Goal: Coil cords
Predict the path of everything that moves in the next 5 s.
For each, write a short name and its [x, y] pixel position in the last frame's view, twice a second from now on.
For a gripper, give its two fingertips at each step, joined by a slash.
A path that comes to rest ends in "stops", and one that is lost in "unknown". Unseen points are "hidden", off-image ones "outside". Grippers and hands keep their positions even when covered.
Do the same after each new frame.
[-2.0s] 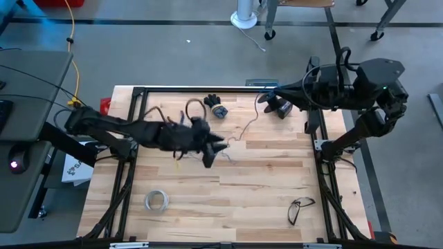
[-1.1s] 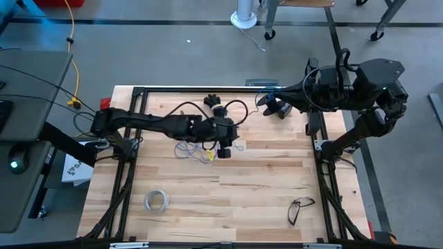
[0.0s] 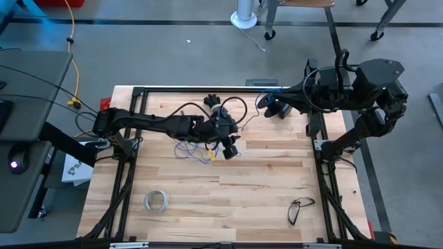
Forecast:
thin blue cord: [221, 131] [220, 130] [213, 109] [204, 107] [204, 115] [203, 114] [199, 114] [193, 117] stops
small black spool: [271, 107] [271, 108] [282, 89] [275, 98] [265, 124] [255, 111] [225, 109] [162, 118] [203, 132] [200, 132] [185, 138]
robot's left gripper: [237, 131]/[239, 136] [243, 123]/[243, 123] [202, 44]/[202, 44] [180, 43]/[180, 43] [193, 53]/[193, 53] [187, 36]/[187, 36] [188, 42]/[188, 42] [187, 43]/[187, 43] [179, 46]/[179, 46] stops
robot's right gripper: [273, 95]/[273, 95] [273, 94]/[273, 94] [291, 74]/[291, 74] [268, 96]/[268, 96] [265, 98]/[265, 98] [261, 118]/[261, 118] [258, 111]/[259, 103] [252, 128]/[255, 118] [214, 136]/[217, 129] [209, 145]/[211, 136] [206, 124]/[210, 115]

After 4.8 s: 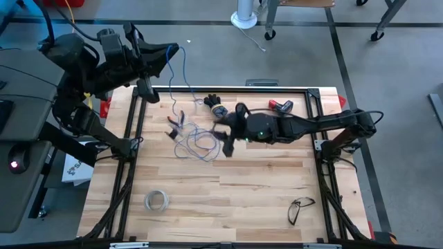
thin blue cord: [190, 118] [191, 118] [191, 119] [191, 119] [191, 119] [191, 119] [191, 119] [191, 122] [191, 126] [190, 131] [196, 142]
small black spool: [173, 134] [202, 143] [199, 140] [197, 143] [198, 143] [196, 143] [196, 144] [194, 145] [191, 147] [189, 148] [205, 165]
robot's left gripper: [178, 47]/[178, 47] [178, 47]/[178, 47] [179, 49]/[179, 49] [180, 49]/[180, 49] [179, 48]/[179, 48] [178, 47]/[178, 47] [181, 48]/[181, 48] [154, 28]/[154, 28] [147, 49]/[147, 49] [159, 70]/[159, 70] [187, 121]/[187, 121]
robot's right gripper: [209, 131]/[213, 123] [202, 123]/[206, 115] [197, 118]/[200, 111] [196, 116]/[199, 109] [197, 117]/[197, 117] [196, 118]/[199, 112] [197, 116]/[199, 111] [210, 129]/[210, 129] [258, 124]/[259, 124] [254, 126]/[254, 126] [253, 135]/[256, 129]

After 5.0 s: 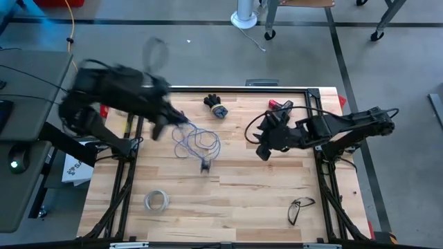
thin blue cord: [196, 142] [203, 144] [208, 146] [207, 145] [212, 146] [218, 148] stops
small black spool: [205, 165] [224, 177] [241, 182] [243, 185] [242, 183] stops
robot's left gripper: [187, 121]/[187, 121] [252, 156]/[252, 156] [273, 148]/[271, 153] [278, 118]/[278, 130] [277, 104]/[277, 114] [243, 123]/[243, 133] [222, 144]/[223, 152] [190, 149]/[189, 158] [185, 144]/[183, 152] [186, 143]/[184, 149] [181, 147]/[180, 148]
robot's right gripper: [253, 135]/[256, 129] [277, 131]/[282, 125] [286, 133]/[290, 127] [287, 132]/[291, 126] [287, 130]/[292, 124] [290, 134]/[294, 128] [290, 136]/[295, 130] [278, 144]/[281, 137] [259, 150]/[263, 143] [256, 146]/[259, 140] [255, 143]/[259, 137]

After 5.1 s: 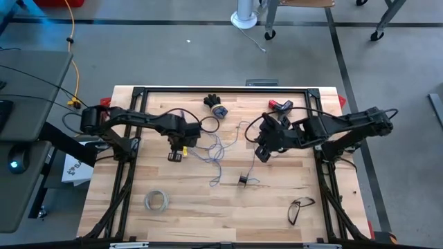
thin blue cord: [220, 148] [218, 142] [218, 141] [219, 141] [219, 142] [221, 143] [221, 147] [220, 153] [219, 158] stops
robot's left gripper: [180, 147]/[180, 147] [171, 121]/[171, 121] [178, 106]/[178, 106] [183, 109]/[183, 109] [183, 109]/[183, 109] [171, 113]/[171, 113] [182, 139]/[182, 139] [184, 143]/[185, 150] [218, 127]/[218, 139] [226, 136]/[224, 147] [232, 140]/[229, 151]
robot's right gripper: [255, 140]/[259, 134] [243, 142]/[246, 136] [228, 147]/[229, 140] [213, 150]/[214, 144] [201, 151]/[202, 146] [212, 142]/[212, 142] [233, 134]/[233, 133] [238, 136]/[238, 136] [231, 162]/[231, 162] [221, 155]/[221, 155] [219, 151]/[219, 151]

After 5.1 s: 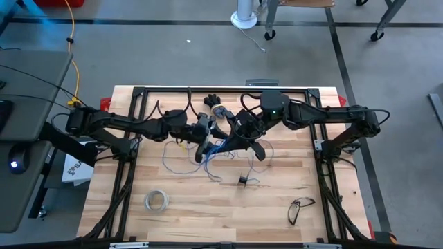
thin blue cord: [216, 158] [216, 158] [216, 158] [216, 158] [217, 156] [216, 143] [216, 141] [218, 147] [219, 151] stops
robot's left gripper: [232, 140]/[229, 151] [232, 144]/[228, 155] [233, 147]/[231, 154] [232, 150]/[232, 151] [203, 124]/[203, 124] [174, 109]/[174, 109] [169, 110]/[170, 111] [178, 120]/[180, 128] [224, 118]/[223, 127] [237, 128]/[236, 138] [237, 130]/[237, 138]
robot's right gripper: [219, 150]/[219, 150] [219, 149]/[219, 149] [219, 149]/[219, 149] [219, 149]/[219, 149] [239, 166]/[239, 166] [276, 133]/[276, 133] [286, 122]/[286, 122] [283, 123]/[283, 123] [256, 124]/[256, 124] [248, 128]/[248, 128] [244, 126]/[244, 126]

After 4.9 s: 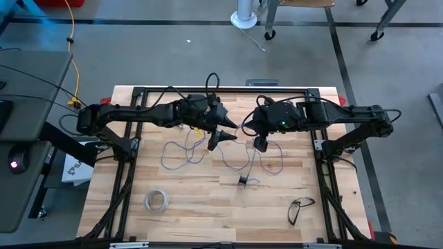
thin blue cord: [219, 152] [219, 150] [221, 141] [220, 138] [221, 138] [221, 142] [221, 150] [220, 153] [221, 154] [222, 152] [225, 149]
robot's left gripper: [237, 128]/[236, 138] [232, 135]/[232, 135] [202, 117]/[202, 117] [185, 105]/[185, 105] [188, 106]/[188, 106] [188, 121]/[189, 125] [211, 114]/[213, 123] [251, 111]/[251, 119] [253, 123]/[253, 128] [247, 133]/[247, 133] [242, 136]/[242, 136]
robot's right gripper: [245, 126]/[245, 126] [246, 121]/[246, 121] [272, 105]/[272, 105] [285, 108]/[285, 108] [290, 111]/[290, 111] [288, 111]/[288, 111] [282, 111]/[282, 111] [264, 119]/[264, 119] [260, 116]/[260, 116] [273, 101]/[273, 101] [289, 84]/[289, 84]

